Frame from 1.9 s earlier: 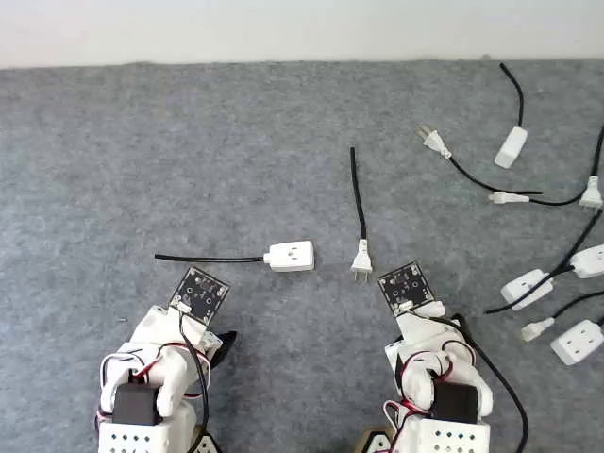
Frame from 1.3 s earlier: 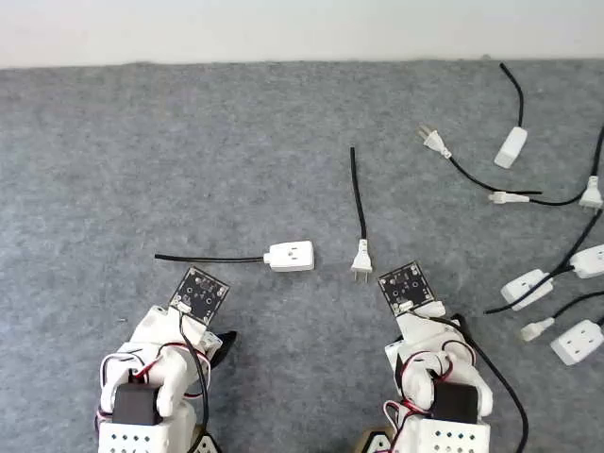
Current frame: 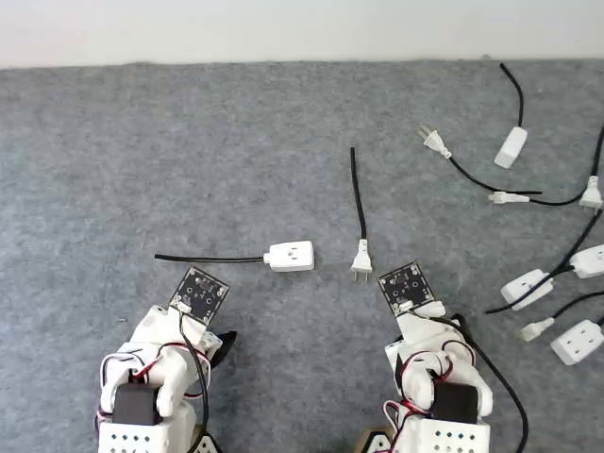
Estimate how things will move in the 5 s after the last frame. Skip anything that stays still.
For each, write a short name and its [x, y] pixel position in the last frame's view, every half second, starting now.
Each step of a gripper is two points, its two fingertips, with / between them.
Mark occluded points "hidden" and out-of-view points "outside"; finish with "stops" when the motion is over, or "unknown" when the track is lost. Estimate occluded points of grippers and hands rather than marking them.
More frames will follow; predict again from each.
left gripper: [162, 342]/[236, 332] [162, 342]/[236, 332] [181, 338]/[257, 344] [155, 326]/[229, 334] [123, 316]/[200, 316] [145, 284]/[212, 306] [167, 252]/[223, 297] [182, 221]/[233, 282] [170, 194]/[239, 245] [150, 187]/[250, 188] [145, 189]/[244, 170]
right gripper: [408, 340]/[455, 315] [408, 340]/[455, 315] [400, 336]/[447, 311] [398, 332]/[445, 307] [430, 326]/[498, 317] [410, 317]/[468, 294] [390, 307]/[438, 271] [374, 299]/[415, 251] [375, 295]/[424, 246] [357, 272]/[432, 254] [358, 280]/[427, 270]

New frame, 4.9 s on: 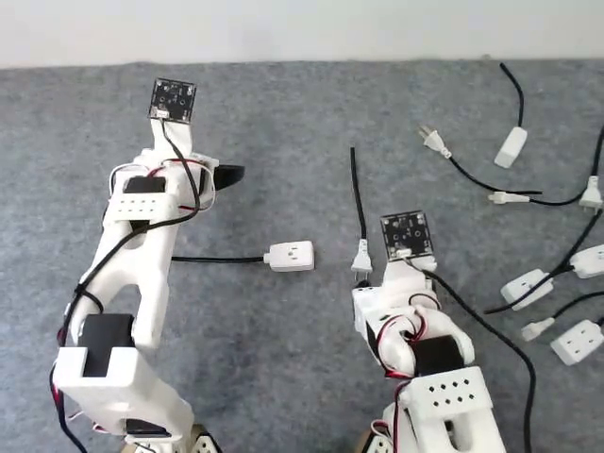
white plug with black cord: [361, 219] [361, 219] [361, 219] [361, 219] [361, 219] [358, 218] [355, 217] [352, 166] [350, 106] [353, 57] [357, 20]
left gripper: [145, 189]/[244, 170] [145, 189]/[244, 170] [145, 189]/[244, 170] [145, 189]/[244, 170] [145, 189]/[244, 170] [145, 189]/[244, 170] [145, 189]/[244, 170] [146, 189]/[244, 170] [150, 182]/[251, 169] [167, 148]/[282, 160] [206, 141]/[309, 190]
right gripper: [360, 282]/[429, 274] [352, 269]/[415, 257] [346, 257]/[402, 243] [350, 248]/[394, 239] [353, 240]/[385, 236] [354, 237]/[376, 235] [355, 235]/[366, 233] [354, 187]/[364, 185] [352, 128]/[364, 126] [344, 70]/[361, 69] [344, 25]/[362, 23]

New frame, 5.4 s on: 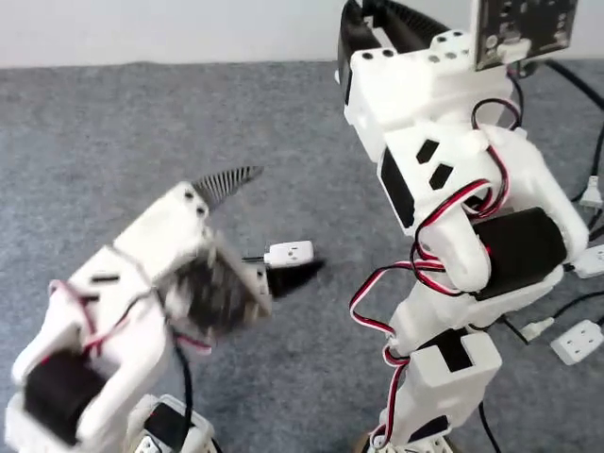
white plug with black cord: [362, 2] [295, 13] [241, 26] [235, 45] [207, 65] [166, 89] [170, 90] [174, 91] [178, 93] [180, 95] [183, 98]
left gripper: [262, 169]/[326, 262] [294, 188]/[335, 284] [315, 200]/[339, 295] [292, 185]/[316, 266] [263, 179]/[273, 238] [240, 196]/[259, 232] [246, 212]/[261, 234] [252, 227]/[264, 235] [255, 238]/[265, 234] [247, 232]/[258, 225] [239, 225]/[251, 215]
right gripper: [351, 2]/[370, 0] [281, 16]/[301, 10] [226, 32]/[245, 22] [223, 54]/[241, 43] [200, 79]/[218, 65] [169, 111]/[187, 94] [173, 113]/[191, 97] [176, 115]/[194, 99] [180, 118]/[198, 102] [184, 121]/[202, 105] [188, 125]/[206, 109]

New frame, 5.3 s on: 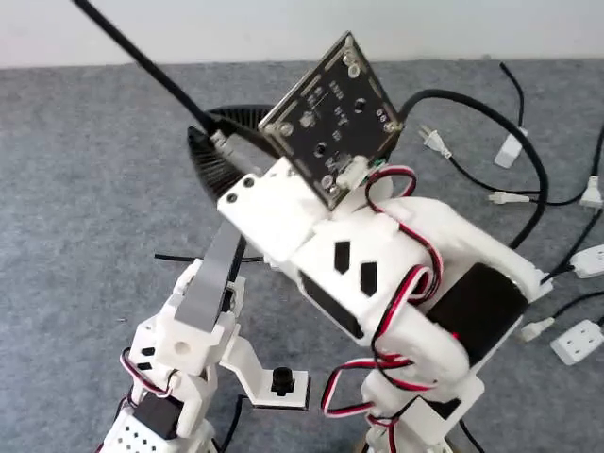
white plug with black cord: [184, 99] [204, 84] [290, 65] [421, 45] [421, 45] [417, 44] [404, 40] [300, 59] [236, 48] [184, 69] [186, 79]
left gripper: [234, 221]/[247, 210] [229, 216]/[247, 199] [226, 214]/[245, 194] [224, 212]/[243, 193] [203, 204]/[230, 188] [195, 198]/[237, 191] [196, 178]/[244, 186] [220, 157]/[274, 168] [234, 165]/[278, 181] [236, 186]/[274, 202] [227, 171]/[268, 183]
right gripper: [191, 127]/[209, 111] [203, 106]/[221, 91] [282, 84]/[302, 72] [404, 62]/[428, 53] [404, 61]/[428, 52] [399, 61]/[424, 51] [387, 54]/[410, 45] [291, 80]/[310, 68] [227, 64]/[244, 52] [180, 88]/[197, 74] [184, 110]/[204, 96]

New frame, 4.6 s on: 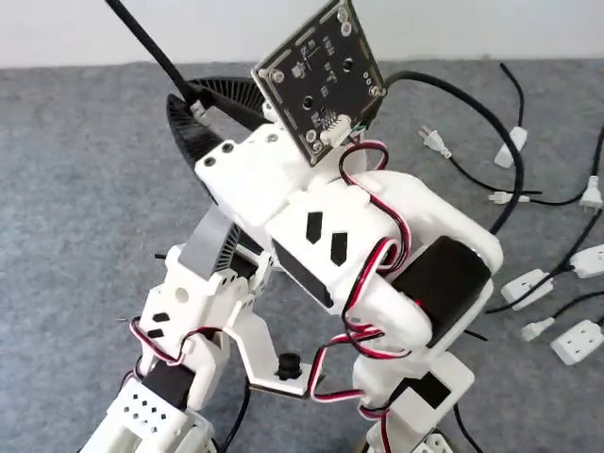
white plug with black cord: [174, 76] [189, 79] [245, 113] [253, 137] [257, 142] [292, 328] [267, 335] stops
left gripper: [236, 191]/[274, 206] [225, 166]/[266, 177] [206, 159]/[253, 159] [196, 155]/[238, 159] [196, 155]/[238, 159] [183, 147]/[224, 151] [126, 144]/[176, 154] [84, 160]/[165, 190] [25, 203]/[132, 204] [10, 214]/[121, 208] [13, 215]/[125, 215]
right gripper: [171, 95]/[188, 81] [188, 114]/[208, 99] [202, 124]/[217, 112] [210, 140]/[226, 129] [218, 146]/[231, 137] [252, 134]/[262, 129] [322, 128]/[331, 122] [330, 191]/[341, 183] [274, 285]/[288, 270] [265, 333]/[288, 308] [271, 347]/[295, 321]

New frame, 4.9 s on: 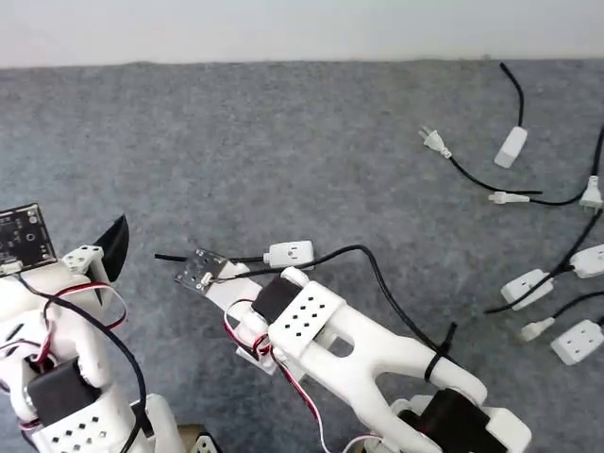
white plug with black cord: [267, 335] [267, 335] [267, 335] [264, 315] [258, 264] [251, 213] [253, 121] [272, 87] [217, 96] [156, 114] [134, 117]
left gripper: [13, 215]/[125, 214] [14, 215]/[126, 217] [15, 215]/[128, 219] [20, 214]/[134, 219] [28, 211]/[144, 215] [36, 208]/[154, 211] [156, 172]/[238, 222] [203, 197]/[268, 263] [229, 205]/[273, 253] [235, 208]/[273, 249] [224, 204]/[266, 245]
right gripper: [270, 345]/[294, 319] [275, 353]/[298, 327] [276, 357]/[293, 340] [277, 341]/[286, 332] [276, 298]/[285, 290] [275, 255]/[284, 247] [268, 176]/[285, 165] [277, 122]/[294, 112] [227, 128]/[245, 117] [182, 156]/[198, 143] [172, 177]/[187, 163]

